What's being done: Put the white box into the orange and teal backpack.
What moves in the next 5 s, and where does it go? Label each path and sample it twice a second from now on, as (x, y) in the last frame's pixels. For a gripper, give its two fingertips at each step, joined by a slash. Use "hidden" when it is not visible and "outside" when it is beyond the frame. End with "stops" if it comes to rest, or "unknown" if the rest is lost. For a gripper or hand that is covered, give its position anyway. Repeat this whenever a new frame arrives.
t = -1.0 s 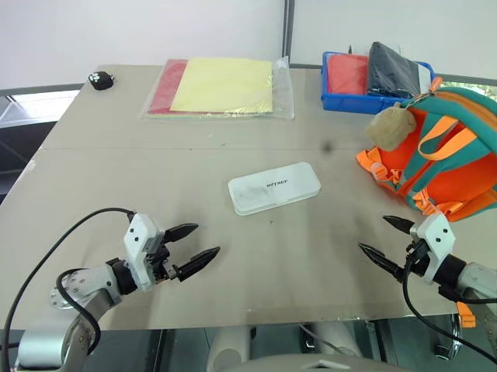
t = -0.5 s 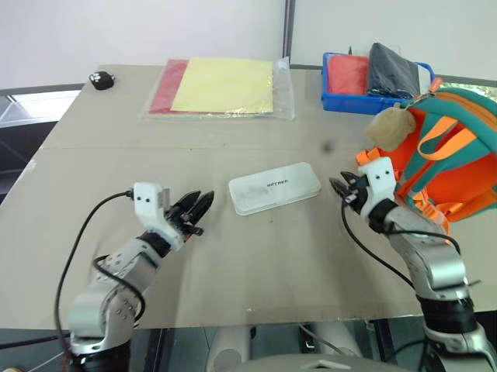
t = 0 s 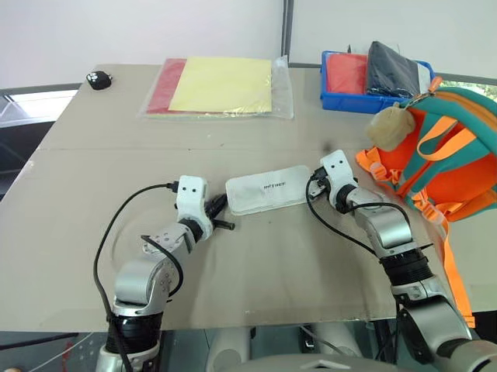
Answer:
white plastic box: (270, 190) (275, 215) (276, 217) (265, 218) (270, 205) (282, 180) (263, 165) (183, 112) (190, 123) hidden hidden
orange and teal backpack: (444, 153) (444, 153) (444, 153) (444, 153) (443, 153) (441, 152) (443, 144) (365, 133) (339, 143) (336, 149) (335, 152)
beige plush keychain: (391, 128) (391, 128) (391, 128) (391, 128) (389, 127) (385, 126) (394, 110) (292, 91) (274, 150) (273, 170) (273, 180)
left gripper: (222, 195)/(228, 195) (211, 212)/(225, 216) (223, 219)/(230, 218) (244, 224)/(250, 219) (257, 212)/(262, 208) (269, 188)/(273, 184) (254, 174)/(258, 170) (186, 125)/(188, 119) (185, 142)/(190, 137) (220, 145)/(225, 143) (263, 143)/(268, 146)
right gripper: (313, 177)/(310, 181) (322, 207)/(320, 210) (323, 203)/(321, 206) (312, 202)/(311, 205) (357, 194)/(344, 198) (463, 167)/(419, 171) (423, 133)/(412, 132) (311, 104)/(315, 113) (312, 149)/(317, 154) (312, 163)/(317, 167) (306, 164)/(311, 169)

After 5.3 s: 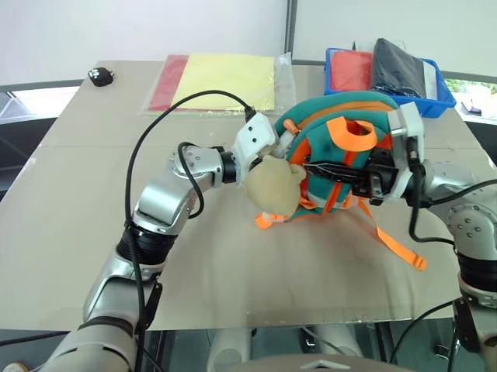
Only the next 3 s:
orange and teal backpack: (334, 154) (328, 151) (327, 148) (322, 133) (327, 129) (332, 129) (327, 128)
beige plush keychain: (273, 186) (279, 181) (289, 172) (256, 179) (241, 176) (250, 172) (255, 177)
left gripper: (289, 142)/(294, 147) (281, 152)/(287, 155) (280, 173)/(287, 169) (243, 181)/(248, 179) (225, 176)/(235, 176) (204, 187)/(224, 199) (182, 214)/(207, 231)
right gripper: (303, 165)/(308, 170) (307, 161)/(312, 166) (311, 157)/(315, 163) (334, 128)/(336, 134) (350, 132)/(351, 138) (382, 166)/(372, 188) (407, 197)/(388, 229)

